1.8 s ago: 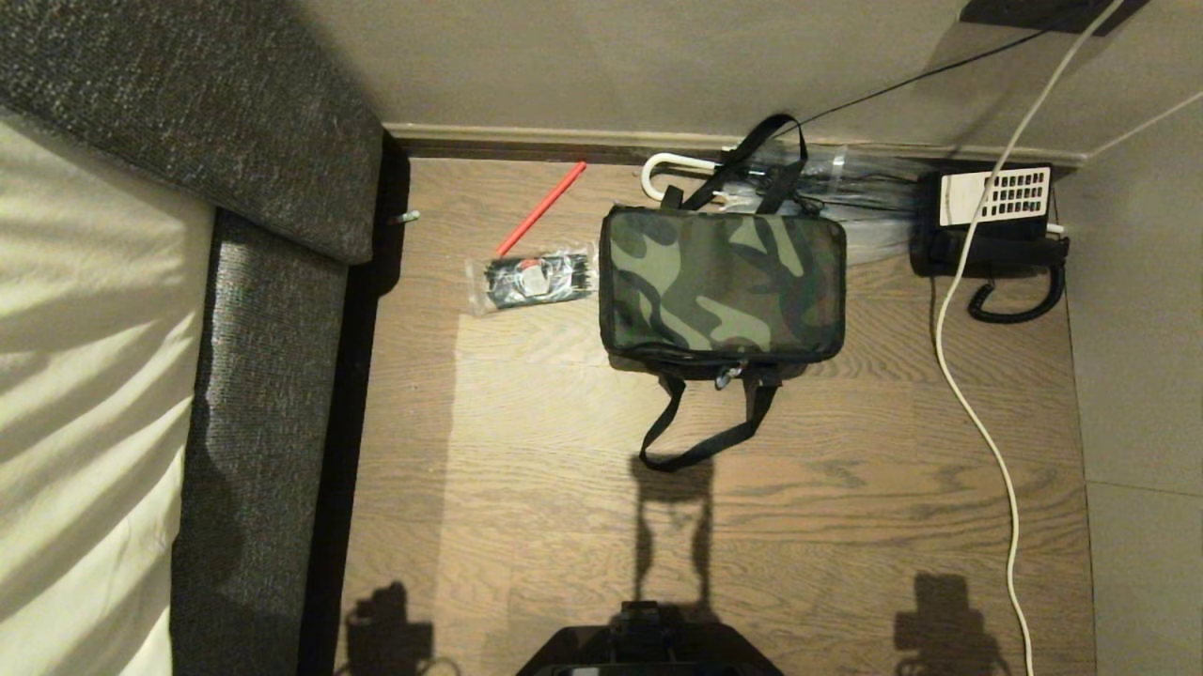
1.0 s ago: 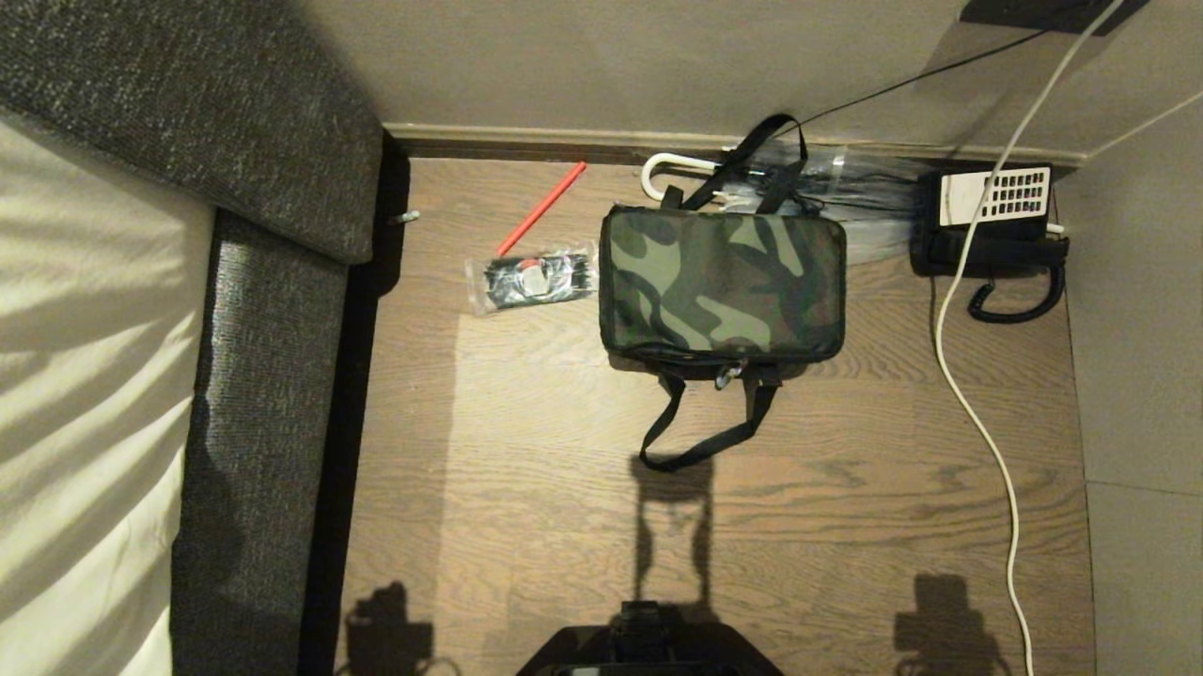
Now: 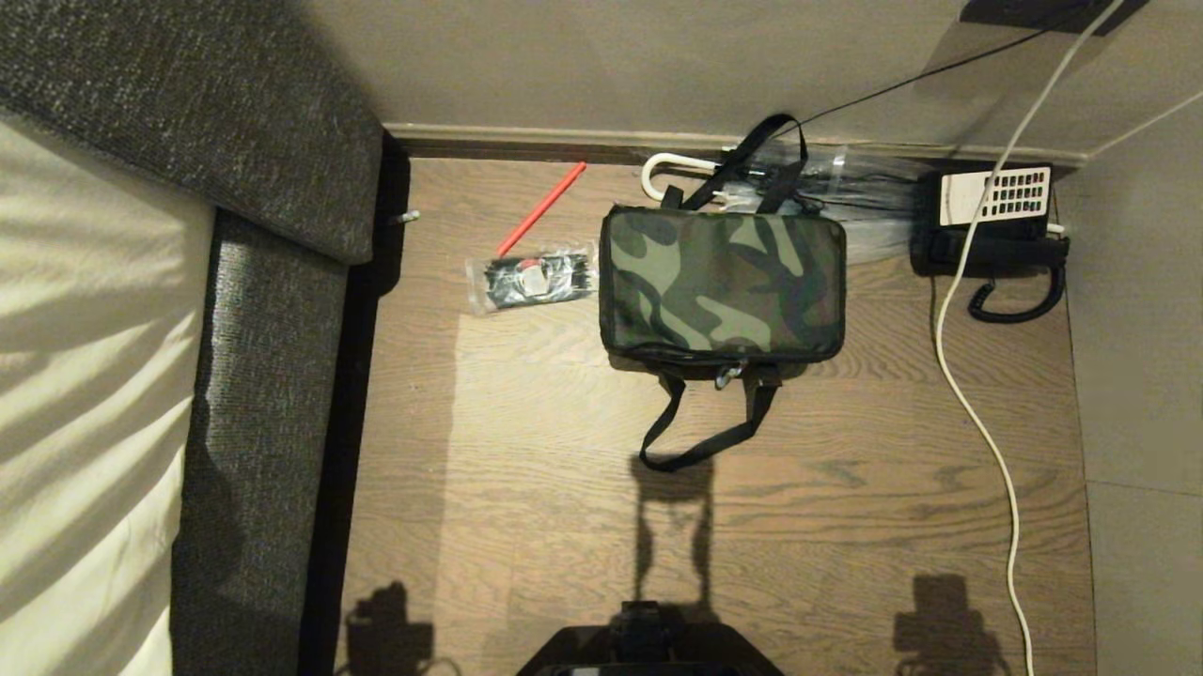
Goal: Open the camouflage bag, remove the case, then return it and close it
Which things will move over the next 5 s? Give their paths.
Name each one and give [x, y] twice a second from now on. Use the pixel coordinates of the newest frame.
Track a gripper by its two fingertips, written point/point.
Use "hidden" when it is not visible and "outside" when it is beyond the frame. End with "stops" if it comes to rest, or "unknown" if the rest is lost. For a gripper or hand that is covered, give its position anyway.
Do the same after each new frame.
right gripper: outside outside [1092, 485]/[1097, 495] [834, 423]/[838, 431] [748, 416]/[752, 424] [705, 405]/[709, 412] [687, 391]/[692, 397] [697, 378]/[702, 386] [706, 373]/[711, 382] stops

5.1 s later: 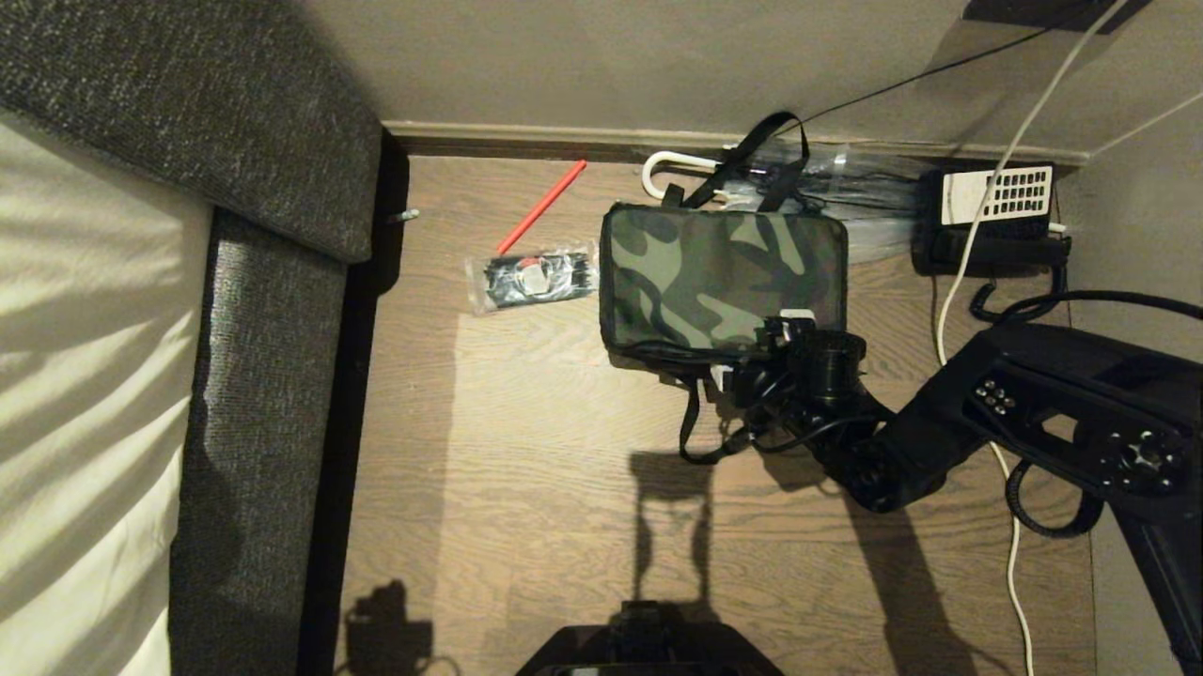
right gripper: [710, 368]/[718, 377] [722, 371]/[724, 376] [728, 373]/[730, 377] [755, 377]/[757, 380] [785, 376]/[787, 380] [820, 365]/[822, 369] [838, 361]/[840, 365] [849, 353]/[851, 357] [851, 345]/[853, 349] stops

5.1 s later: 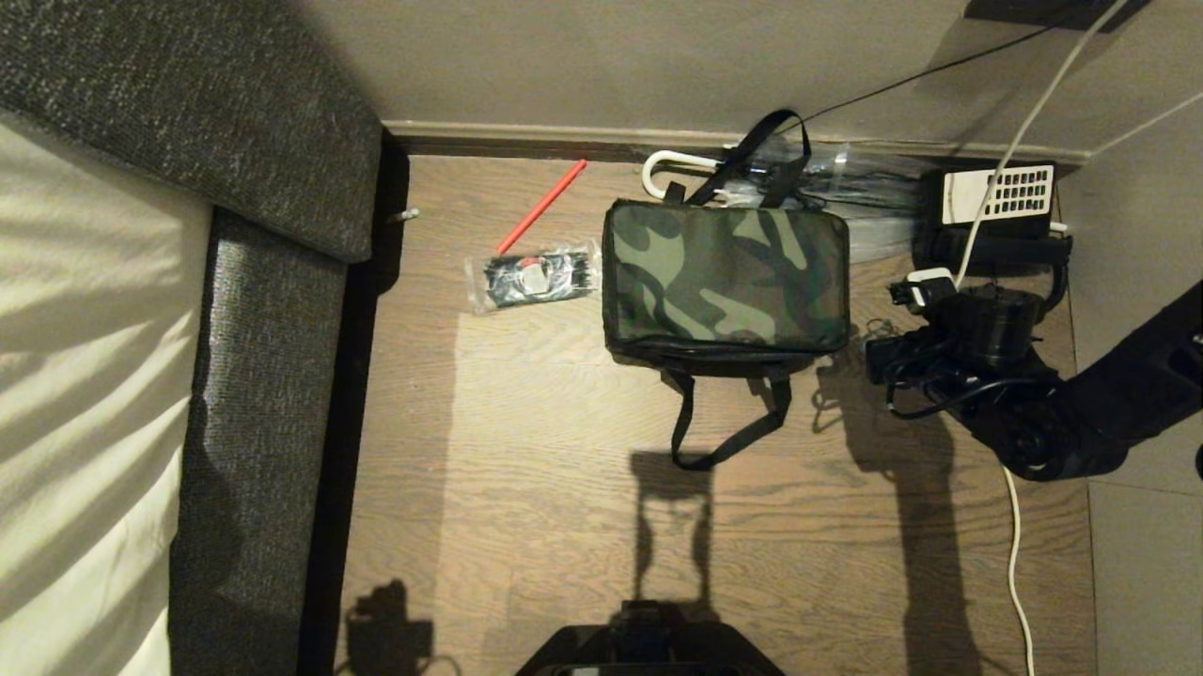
right gripper: [848, 338]/[851, 346] [878, 351]/[881, 360] [908, 365]/[911, 374] [966, 400]/[968, 409] [1077, 477]/[1081, 486] [1099, 485]/[1102, 495] [1130, 486]/[1132, 497] [1124, 505]/[1126, 516] [1080, 486]/[1083, 497] [1043, 474]/[1045, 484] [1024, 476]/[1026, 485]

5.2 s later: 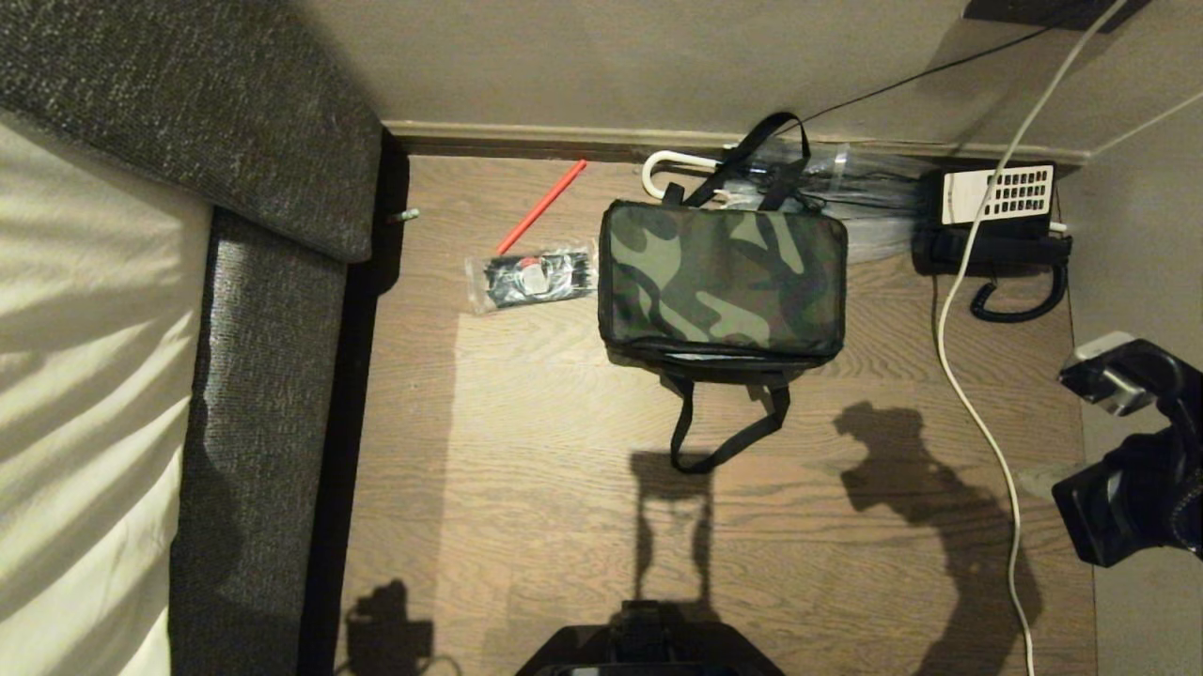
left gripper: outside outside outside outside outside outside outside outside [464, 271]/[460, 276] [612, 286]/[609, 294] [646, 310]/[641, 317]
right gripper: [1019, 479]/[1021, 488] [1009, 473]/[1011, 482] [1003, 469]/[1005, 479] [1001, 461]/[1003, 470] [999, 461]/[1001, 470] [1004, 471]/[1006, 480] stops

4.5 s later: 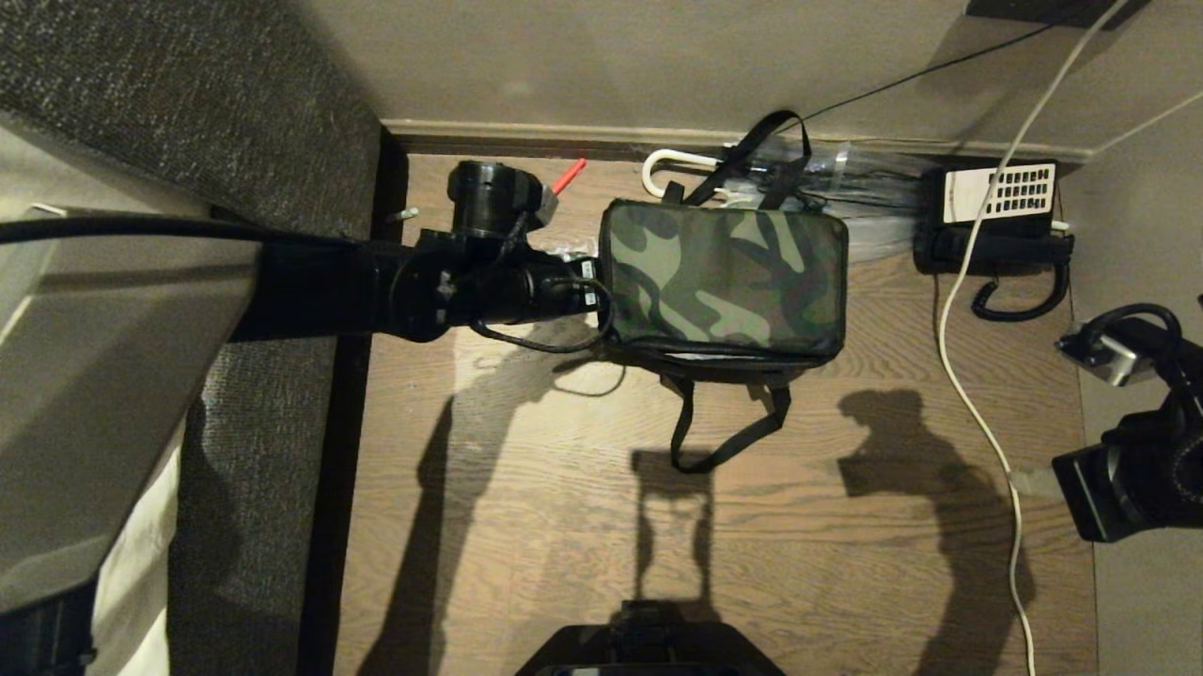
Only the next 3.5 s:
left gripper: [622, 287]/[618, 295] [648, 311]/[642, 319] [669, 341]/[663, 349] [673, 346]/[667, 354] stops
right gripper: [1009, 475]/[1011, 484] [1011, 477]/[1013, 486] [1011, 477]/[1013, 486] [992, 464]/[994, 473] [970, 449]/[972, 458] [937, 416]/[939, 425] [904, 383]/[906, 392] [882, 361]/[883, 370]

